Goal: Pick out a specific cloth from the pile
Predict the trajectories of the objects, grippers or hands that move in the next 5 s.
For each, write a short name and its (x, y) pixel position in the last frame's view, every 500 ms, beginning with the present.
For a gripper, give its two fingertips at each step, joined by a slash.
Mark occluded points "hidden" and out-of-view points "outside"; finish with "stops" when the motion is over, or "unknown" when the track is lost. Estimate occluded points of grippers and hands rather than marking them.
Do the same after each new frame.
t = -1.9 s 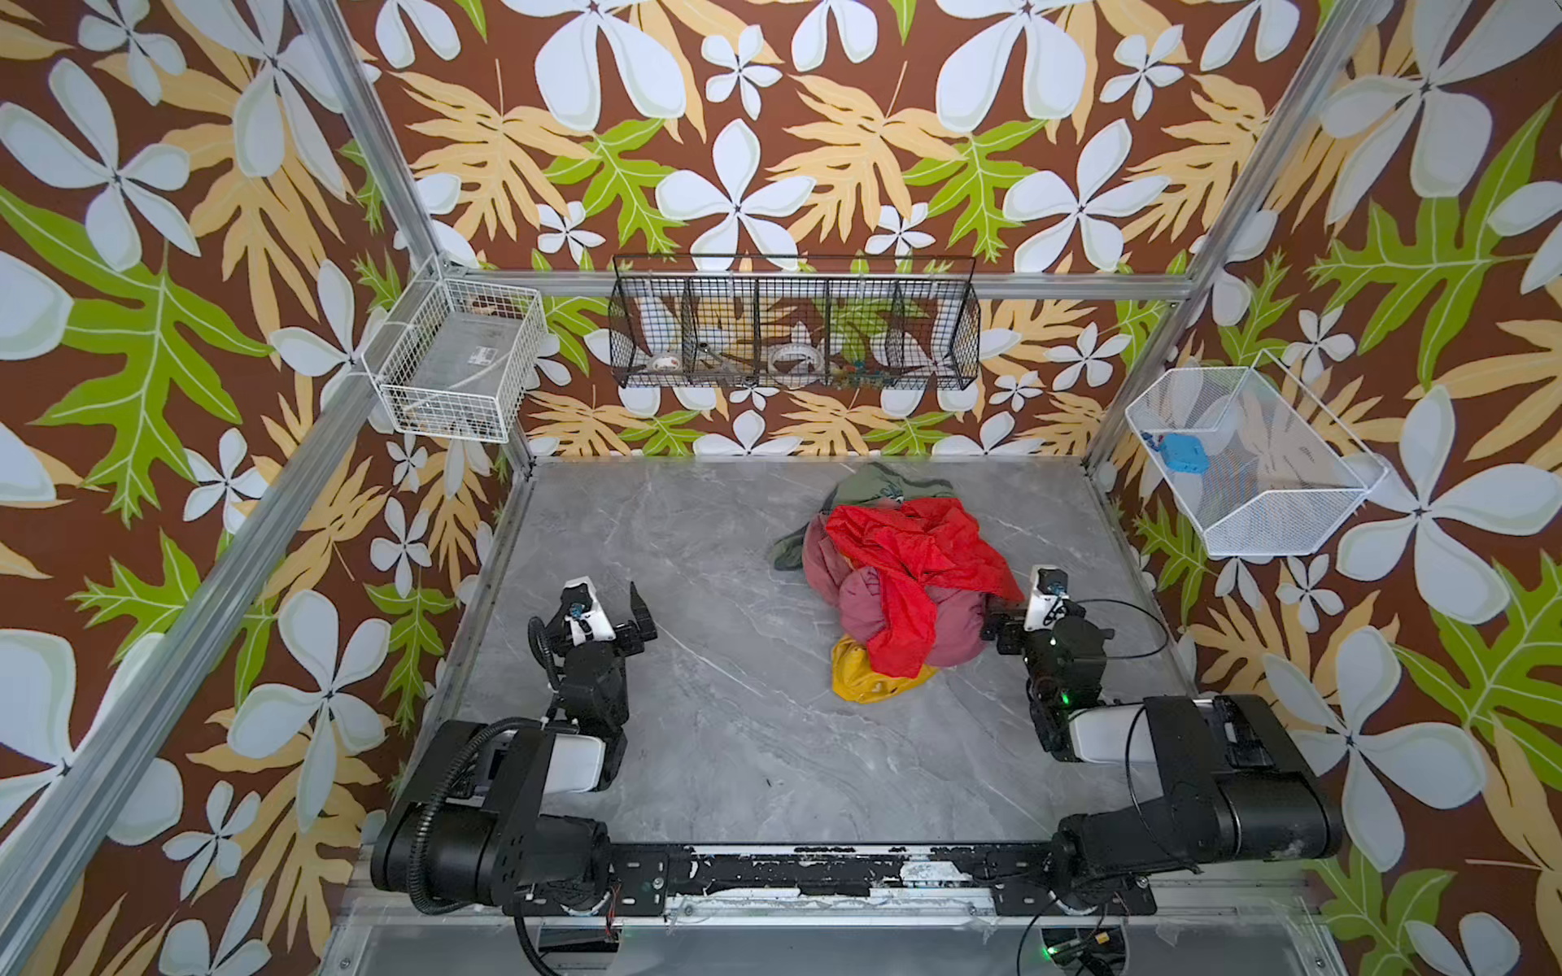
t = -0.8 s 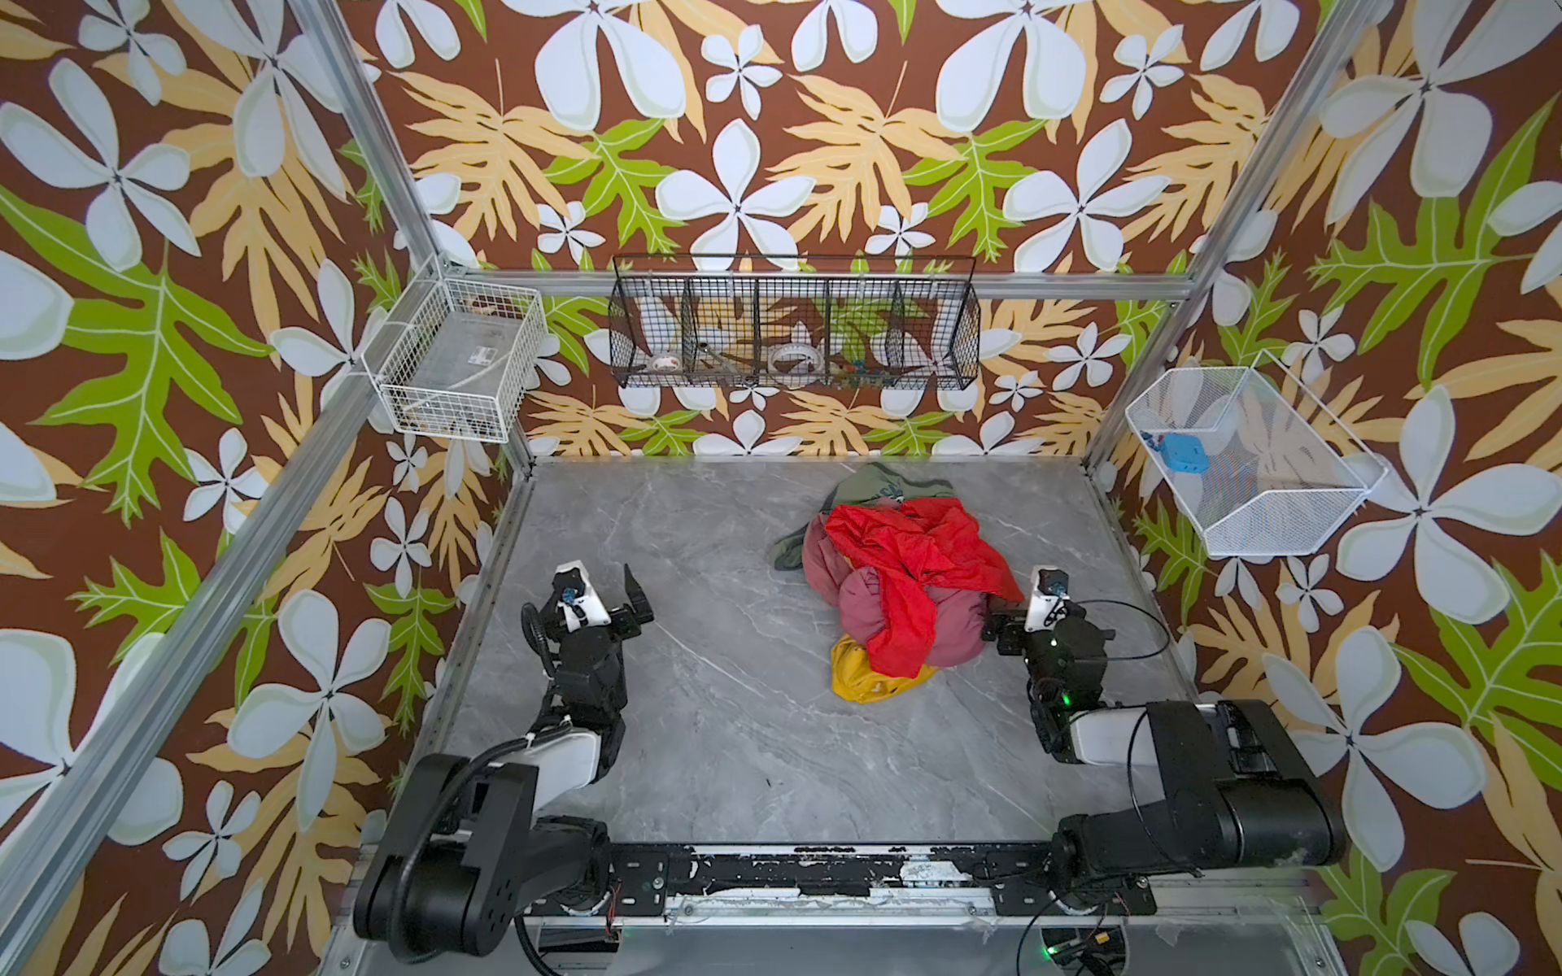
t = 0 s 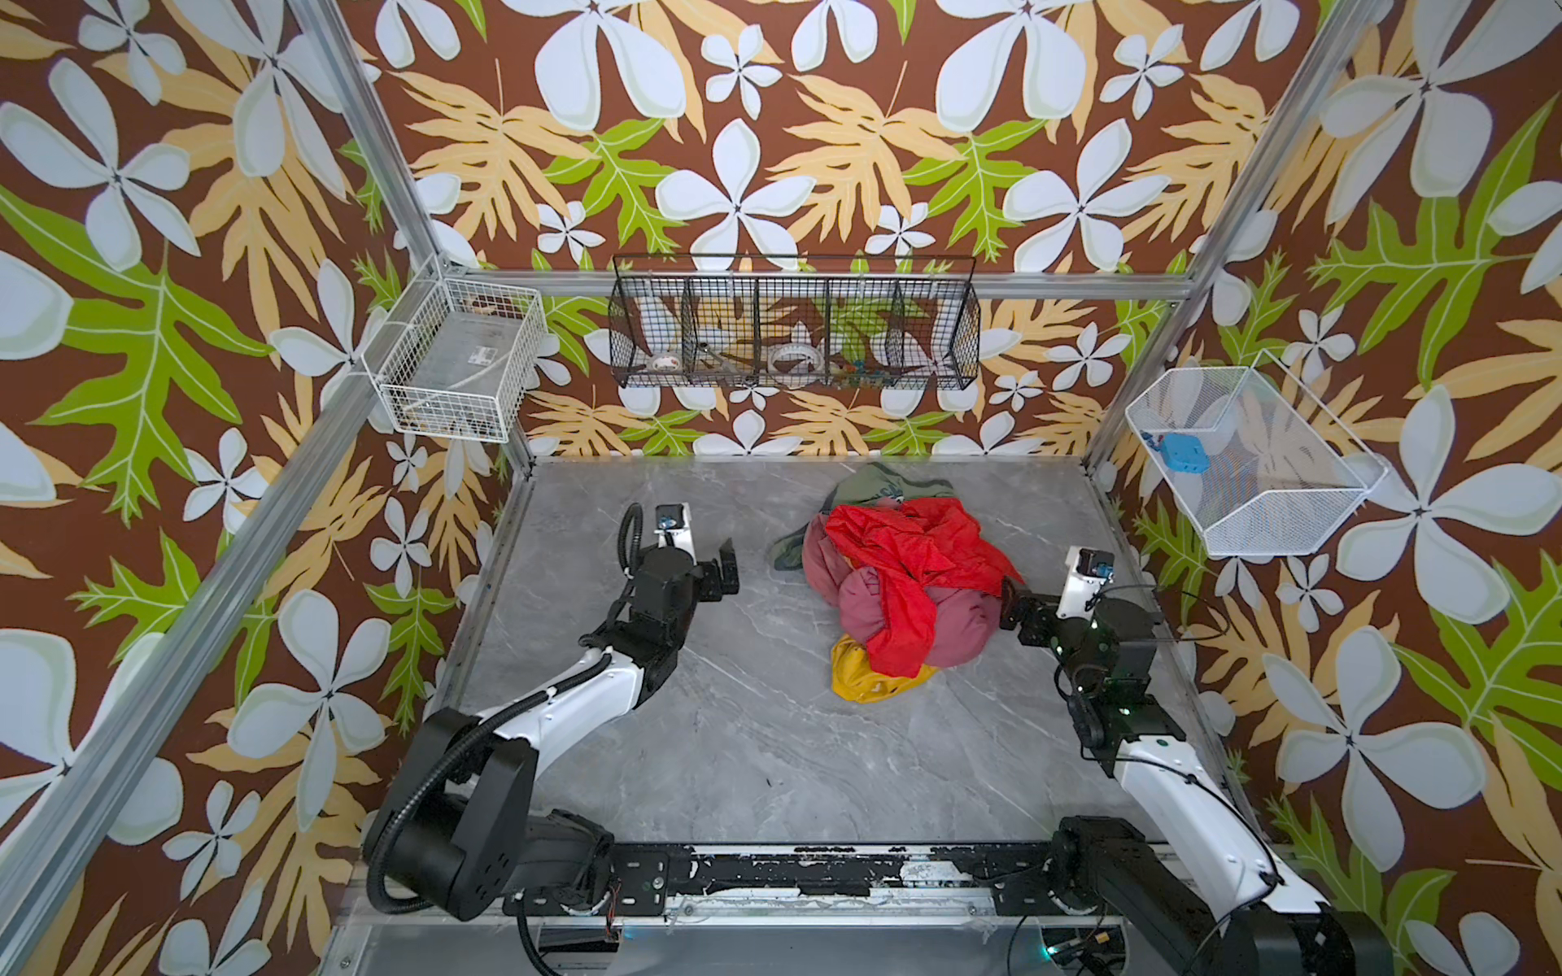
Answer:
green printed tank top: (864, 508) (864, 508) (864, 508) (864, 508) (864, 508) (859, 500) (854, 481) (852, 448) (861, 423) (863, 400) (776, 411)
left gripper: (671, 534)/(730, 537) (774, 527)/(803, 554) (781, 532)/(803, 557) (791, 537)/(803, 559) (786, 551)/(791, 559) (783, 520)/(788, 527) (808, 444)/(813, 452) (834, 377)/(839, 384) (840, 316)/(846, 323) (824, 265)/(831, 272) (749, 225)/(759, 230)
right gripper: (1006, 576)/(1067, 576) (1008, 590)/(1067, 590) (1011, 592)/(1070, 592) (1013, 593)/(1071, 593) (1013, 595)/(1071, 595) (1013, 598)/(1071, 598) (1008, 600)/(1067, 600) stops

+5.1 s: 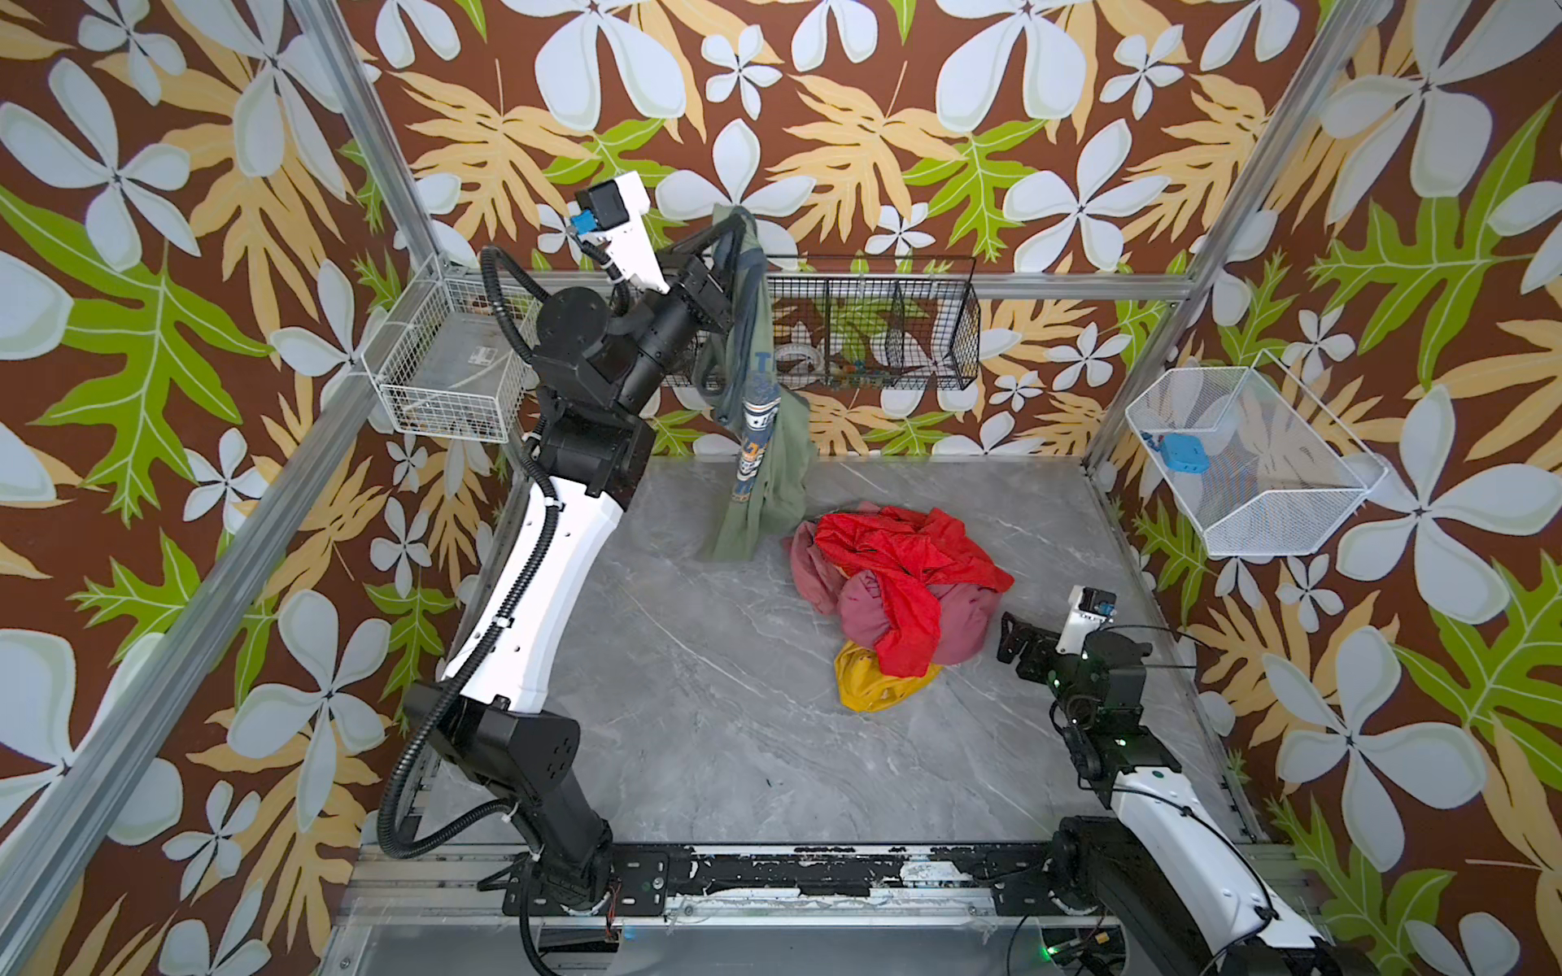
green printed tank top: (754, 415) (659, 508) (653, 558) (662, 584) (665, 596) (664, 606) stops
left gripper: (732, 217)/(742, 222) (598, 239)/(608, 244) (600, 334)/(610, 338) (633, 434)/(641, 439) (654, 553)/(660, 559) (662, 660)/(667, 667) (655, 691)/(657, 698) (672, 661)/(682, 684) (655, 613)/(686, 654) (688, 580)/(715, 620) (709, 590)/(729, 626)

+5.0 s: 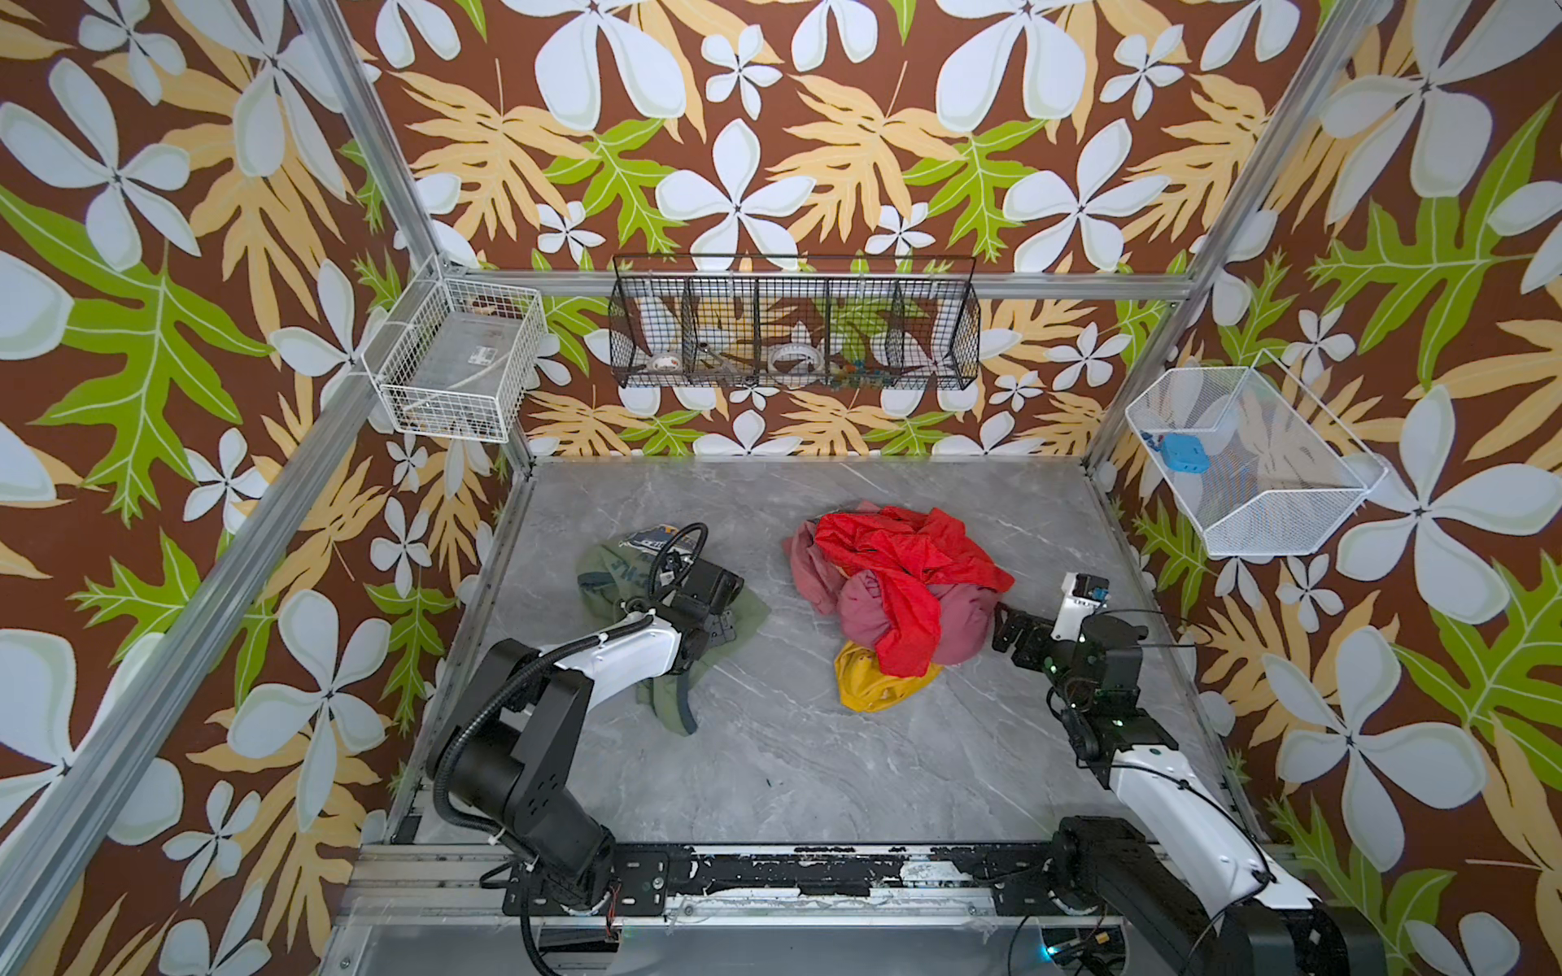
green printed tank top: (664, 612) (659, 608) (666, 592) (659, 546) (667, 545) (683, 551) (683, 551) (683, 551) (679, 553) (673, 560) (670, 564)
left gripper: (710, 590)/(730, 627) (713, 603)/(720, 612) (701, 568)/(708, 578) (668, 530)/(680, 537) (624, 537)/(670, 540) (644, 544)/(686, 556) (651, 542)/(689, 556) (663, 547)/(683, 556) (661, 538)/(678, 543) (647, 501)/(688, 509) (673, 526)/(707, 544)

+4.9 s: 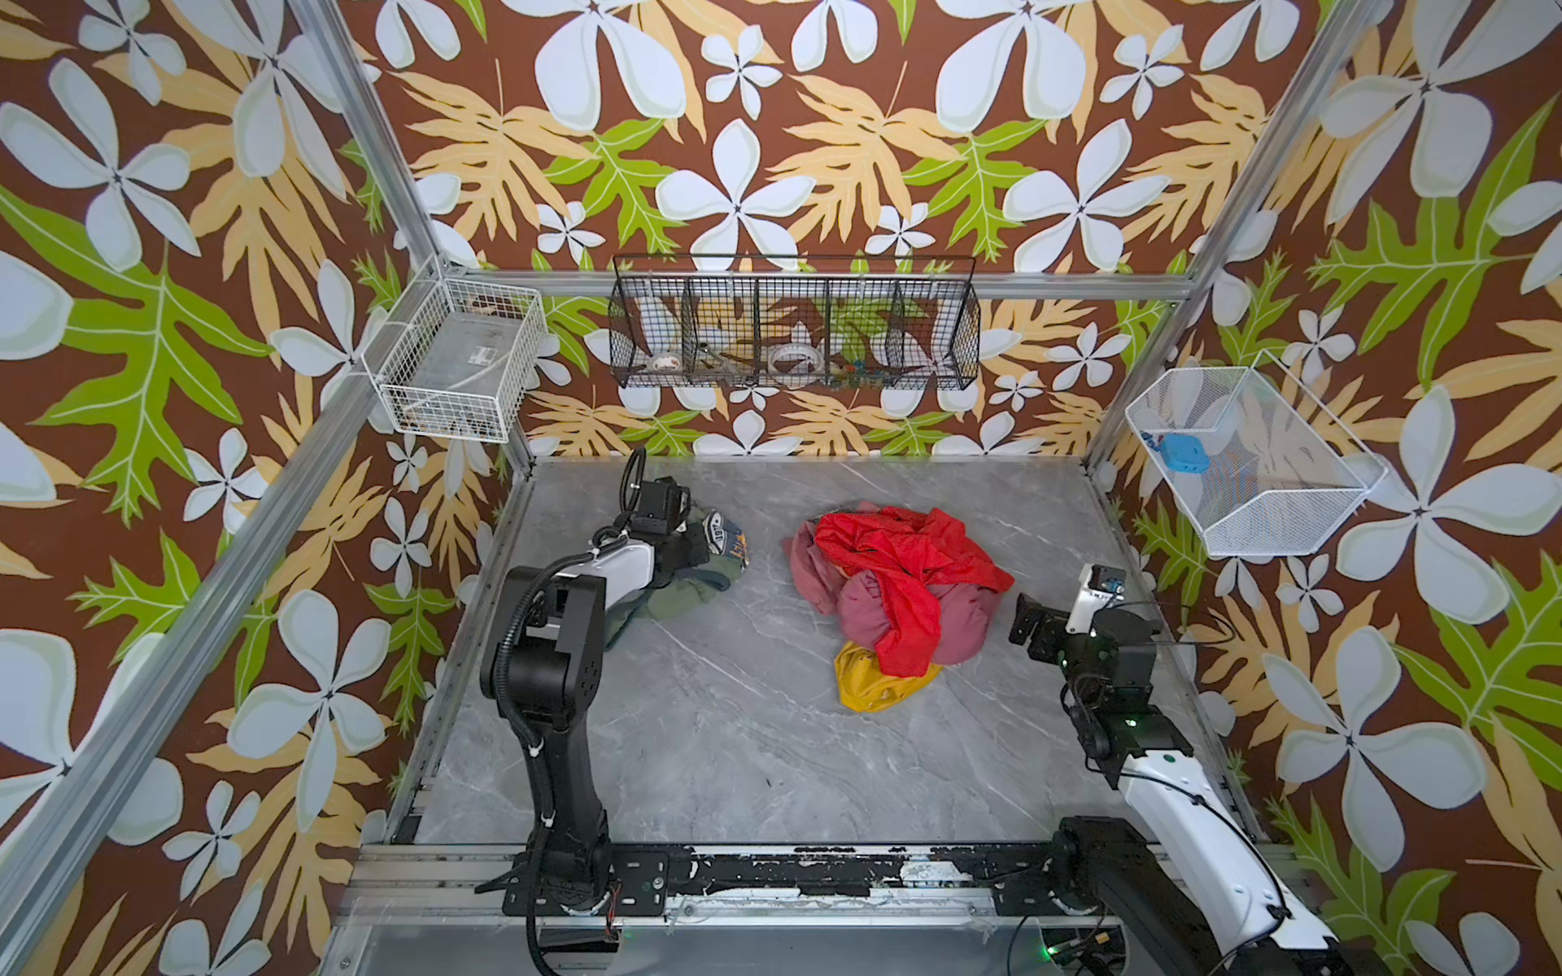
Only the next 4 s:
left gripper: (669, 525)/(708, 544) (691, 533)/(706, 544) (682, 545)/(692, 553) (657, 565)/(666, 569) (632, 591)/(642, 594) (615, 602)/(633, 601) (589, 597)/(638, 595) (574, 595)/(639, 590) (574, 595)/(639, 590)
right gripper: (1020, 593)/(1079, 593) (1026, 591)/(1085, 591) (1029, 592)/(1089, 596) (1028, 596)/(1089, 601) (1006, 598)/(1067, 599) (991, 595)/(1052, 595) stops

